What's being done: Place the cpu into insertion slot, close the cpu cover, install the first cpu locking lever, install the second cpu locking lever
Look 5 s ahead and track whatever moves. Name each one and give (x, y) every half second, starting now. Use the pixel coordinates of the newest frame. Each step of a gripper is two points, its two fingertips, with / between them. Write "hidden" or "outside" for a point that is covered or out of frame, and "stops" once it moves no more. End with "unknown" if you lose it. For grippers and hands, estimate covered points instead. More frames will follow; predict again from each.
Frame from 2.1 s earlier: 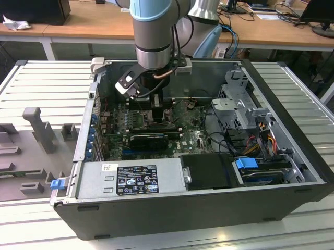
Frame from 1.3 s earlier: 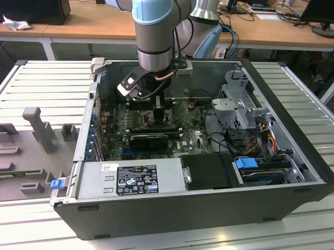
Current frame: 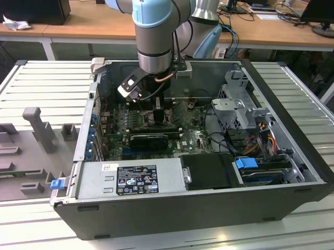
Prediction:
gripper: (159, 125)/(158, 115) (159, 125)/(158, 113) (159, 125)/(158, 113) (159, 121)/(158, 112) (159, 117)/(159, 115) (159, 116)/(159, 115) (159, 115)/(159, 115) (161, 115)/(161, 115) stops

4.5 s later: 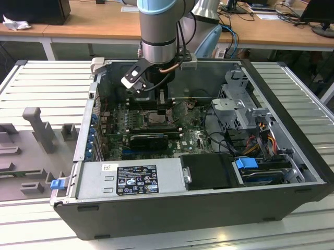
gripper: (162, 115)/(162, 115) (162, 115)/(162, 115) (162, 114)/(162, 114) (162, 112)/(162, 112) (162, 112)/(162, 112) (164, 112)/(164, 112) (165, 111)/(165, 111) (168, 110)/(168, 110) (168, 110)/(168, 110) stops

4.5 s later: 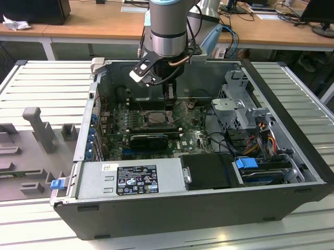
gripper: (169, 110)/(169, 110) (171, 110)/(171, 110) (171, 108)/(171, 108) (173, 108)/(173, 108) (174, 108)/(174, 108) (174, 108)/(174, 108) (174, 108)/(174, 107) (174, 107)/(174, 107) (174, 107)/(174, 107) (175, 105)/(175, 105) (177, 105)/(177, 105)

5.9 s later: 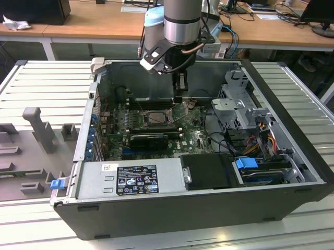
gripper: (178, 103)/(178, 103) (180, 103)/(180, 102) (180, 103)/(180, 102) (181, 103)/(181, 102) (182, 102)/(182, 102) (184, 102)/(184, 102) (184, 103)/(184, 103) (187, 103)/(187, 103) (190, 104)/(190, 103) (193, 105)/(193, 105) (195, 109)/(195, 109)

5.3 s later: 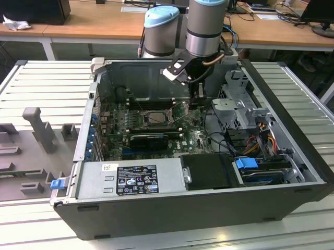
metal CPU socket cover: (178, 111) (178, 111) (177, 110) (177, 110) (177, 110) (177, 110) (176, 110) (174, 109) (171, 109) (168, 109) (164, 109)
gripper: (193, 109)/(193, 109) (191, 109)/(191, 109) (188, 109)/(188, 109) (188, 109)/(188, 109) (188, 109)/(188, 109) (187, 109)/(187, 109) (187, 109)/(187, 109) (185, 109)/(185, 109) (178, 110)/(178, 109) (172, 110)/(172, 110) (165, 112)/(165, 112)

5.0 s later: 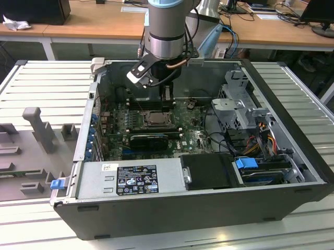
metal CPU socket cover: (164, 109) (162, 110) (160, 111) (160, 111) (159, 113) (159, 114) (158, 116) stops
gripper: (165, 112)/(165, 112) (161, 113)/(161, 113) (160, 113)/(160, 113) (159, 113)/(159, 113) (160, 112)/(160, 112) (160, 110)/(160, 110) (160, 110)/(160, 109) (160, 109)/(160, 109) (160, 107)/(160, 107) stops

